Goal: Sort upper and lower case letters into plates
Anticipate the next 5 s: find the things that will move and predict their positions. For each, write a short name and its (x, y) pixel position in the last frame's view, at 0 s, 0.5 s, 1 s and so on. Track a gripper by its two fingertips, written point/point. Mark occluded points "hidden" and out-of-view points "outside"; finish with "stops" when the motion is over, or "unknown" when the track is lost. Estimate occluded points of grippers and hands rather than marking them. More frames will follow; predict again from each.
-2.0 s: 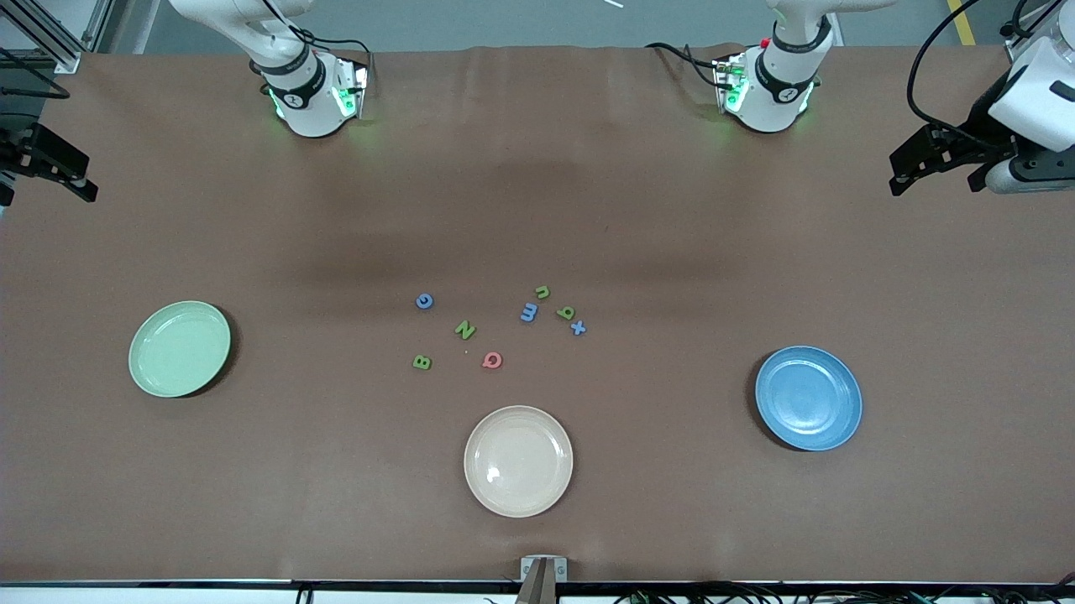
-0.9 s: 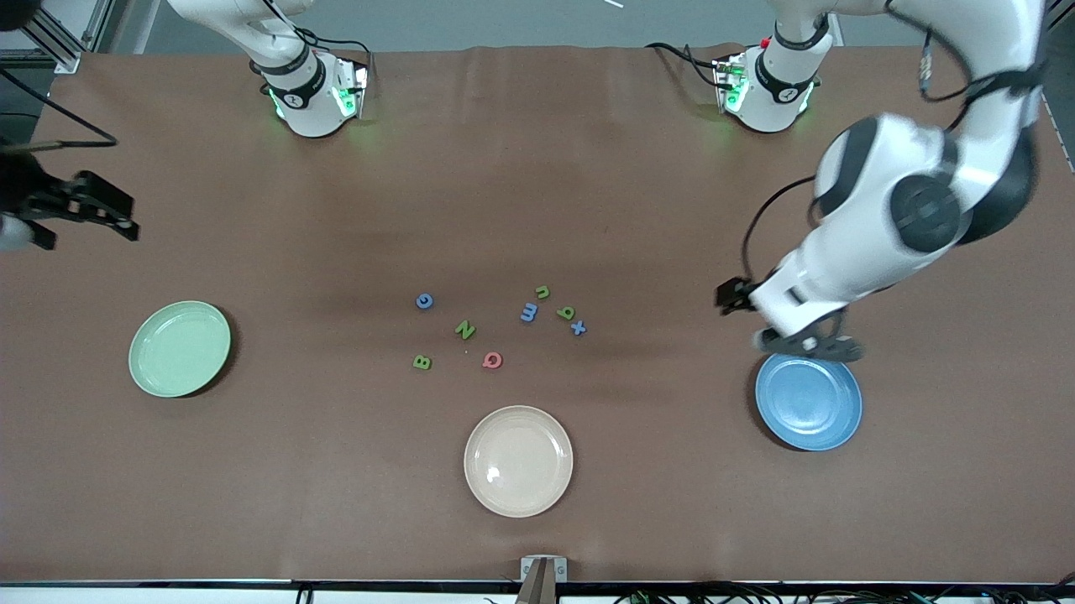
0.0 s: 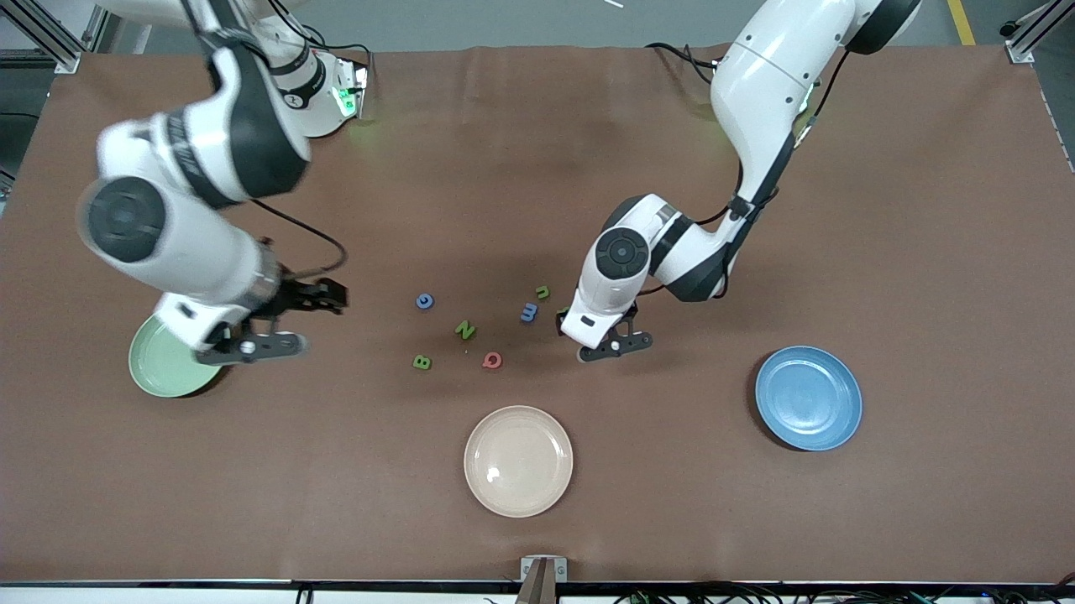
green letter B: (422, 361) (422, 361) (422, 361) (422, 361) (422, 361) (422, 361) (421, 362) (419, 366) hidden hidden (166, 309)
robot's left gripper: (572, 334)/(610, 325) (567, 336)/(596, 326) (572, 334)/(583, 330) (609, 356)/(620, 351) (728, 396)/(739, 392) (776, 397)/(789, 395) (770, 386)/(800, 381) (658, 367)/(697, 349) (584, 346)/(613, 322) (555, 328)/(575, 303) (558, 325)/(573, 303)
robot's right gripper: (276, 314)/(335, 307) (362, 349)/(412, 348) (397, 352)/(441, 356) (402, 360)/(442, 369) (407, 362)/(436, 369) (412, 355)/(436, 362) (413, 357)/(435, 363) (416, 361)/(431, 366) (369, 352)/(385, 356) (214, 316)/(231, 317) (160, 307)/(176, 305)

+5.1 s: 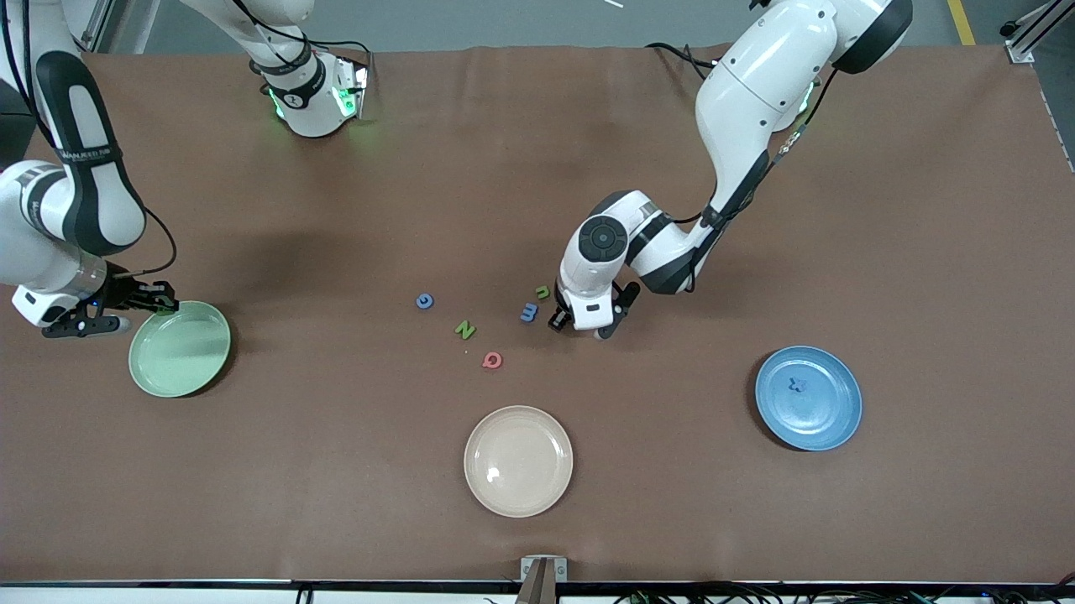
green letter B: (166, 309) (188, 321) (190, 325) hidden hidden (190, 325) stops
robot's left gripper: (558, 325)/(573, 303) (564, 324)/(571, 314) (641, 360)/(649, 350) (749, 381)/(759, 372) (795, 388)/(811, 376) (687, 373)/(720, 343) (582, 339)/(609, 310) (548, 313)/(572, 290) (542, 305)/(563, 286) (532, 297)/(552, 278) (531, 296)/(550, 278)
robot's right gripper: (158, 309)/(175, 307) (180, 320)/(196, 318) (170, 325)/(206, 318) (231, 312)/(277, 306) (356, 310)/(404, 306) (432, 330)/(478, 327) (463, 344)/(508, 340) (472, 356)/(514, 353) (480, 361)/(512, 358) stops

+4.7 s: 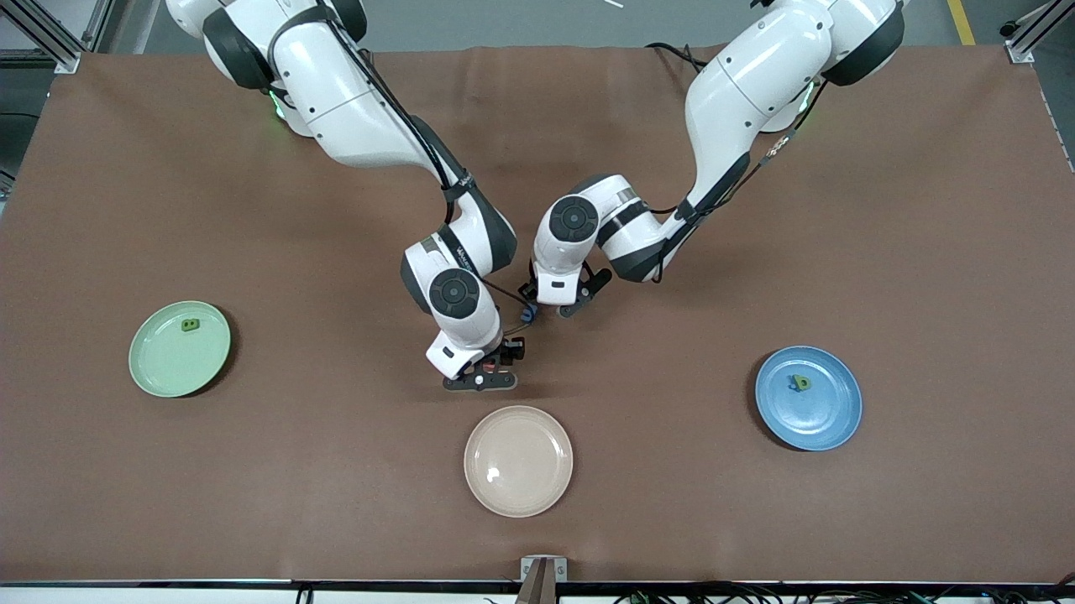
red letter Q: (492, 361) (492, 361) (492, 361) hidden (260, 346) (176, 336) (194, 338) (203, 339) (207, 339) hidden hidden
robot's left gripper: (531, 295)/(551, 277) (533, 295)/(548, 280) (535, 297)/(548, 286) (539, 301)/(547, 293) (563, 321)/(571, 312) (716, 374)/(726, 366) (794, 379)/(806, 373) (803, 374)/(815, 370) (799, 376)/(812, 372) (790, 384)/(823, 371) (748, 380)/(789, 359)
robot's right gripper: (479, 362)/(510, 360) (486, 363)/(503, 362) (484, 366)/(501, 365) (414, 361)/(433, 359) (229, 343)/(247, 337) (162, 345)/(179, 338) (188, 344)/(203, 337) (187, 344)/(213, 333) (181, 337)/(224, 320) (268, 305)/(315, 306) (398, 280)/(434, 304)

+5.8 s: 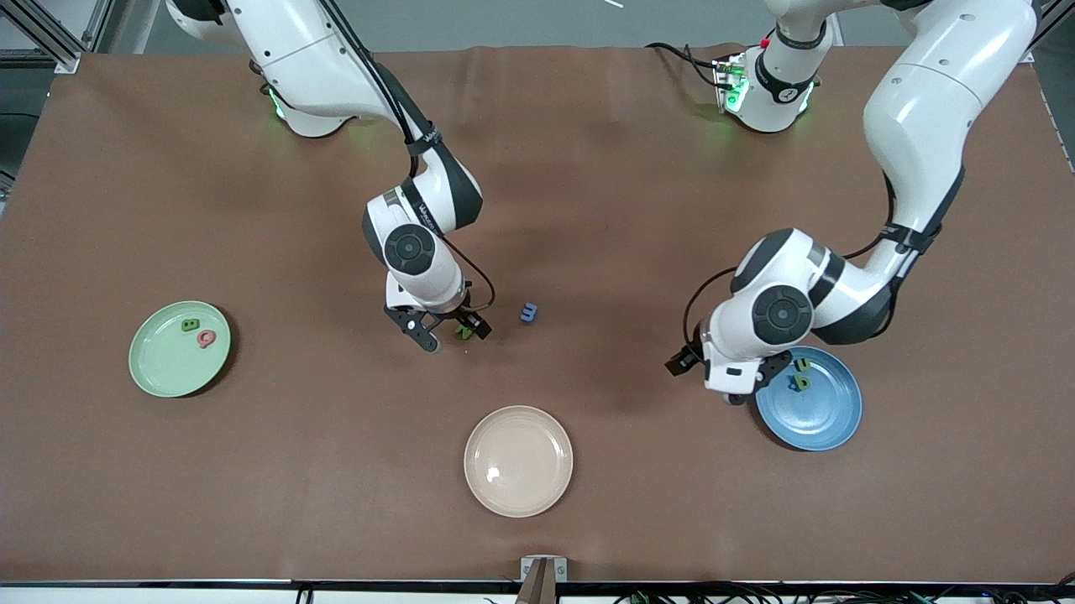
green letter N: (465, 331) (465, 331) (465, 331) (465, 331) hidden hidden hidden (166, 340) (153, 343) (160, 344) (162, 345)
robot's left gripper: (677, 362)/(712, 333) (634, 352)/(665, 320) (602, 342)/(628, 310) (579, 336)/(603, 303) (565, 330)/(587, 296) (541, 329)/(558, 295) (525, 328)/(539, 294) (526, 328)/(538, 296) (523, 324)/(533, 299) (525, 326)/(531, 310) (609, 367)/(617, 350)
robot's right gripper: (448, 303)/(479, 330) (452, 315)/(482, 341) (454, 318)/(478, 340) (461, 325)/(475, 337) (462, 327)/(472, 336) (379, 324)/(393, 332) (238, 331)/(253, 334) (143, 337)/(158, 336) (150, 342)/(165, 340) (153, 342)/(170, 341) (137, 320)/(181, 314)

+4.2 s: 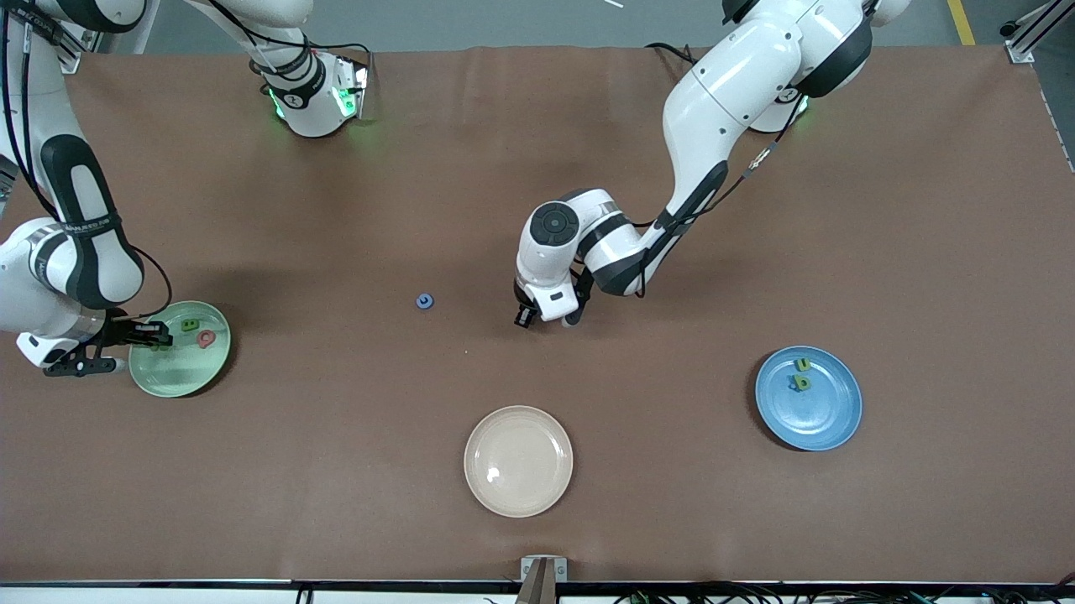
robot's left gripper: (523, 322)/(531, 303) (546, 348)/(552, 331) (687, 375)/(698, 357) (785, 368)/(798, 354) (806, 373)/(826, 354) (808, 382)/(850, 356) (882, 334)/(947, 315) (907, 268)/(982, 261) (914, 214)/(987, 210) (902, 207)/(974, 203) (897, 210)/(968, 207)
robot's right gripper: (153, 342)/(167, 341) (145, 337)/(175, 333) (167, 307)/(214, 302) (287, 294)/(334, 293) (367, 299)/(412, 299) (389, 308)/(431, 306) (396, 306)/(438, 304) (404, 305)/(439, 303) (413, 304)/(437, 304) (418, 304)/(433, 304) (385, 297)/(402, 298)

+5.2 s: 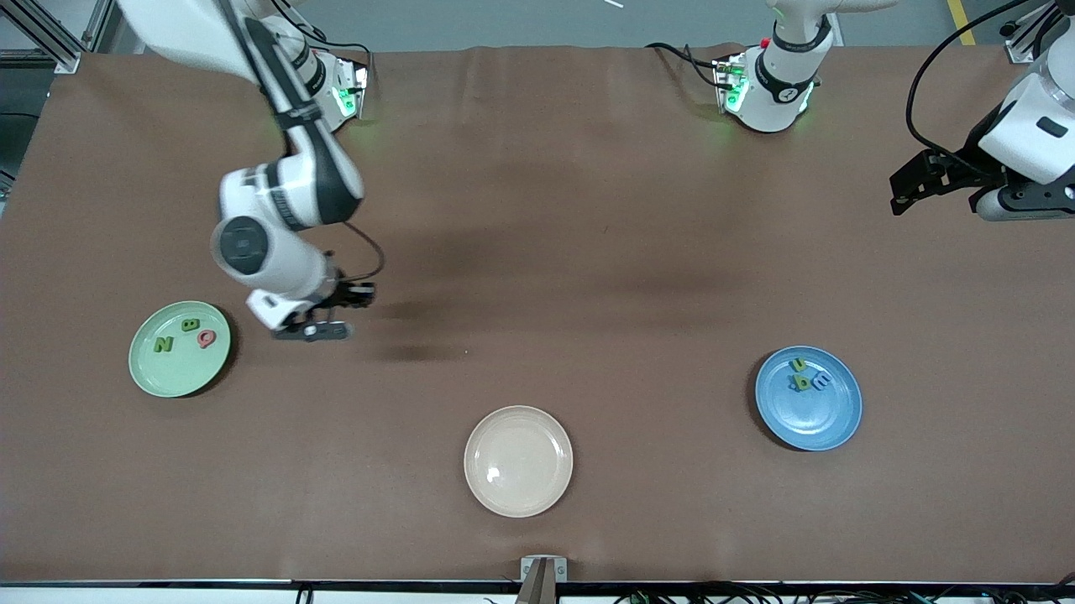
robot's right gripper: (350, 302)/(367, 302) (198, 332)/(216, 328) (154, 350)/(170, 345) (168, 357)/(184, 352) (169, 360)/(188, 353) (145, 357)/(190, 345) (128, 290)/(180, 284) (117, 240)/(176, 237) (32, 215)/(102, 212) (7, 215)/(83, 215) (16, 221)/(91, 220)

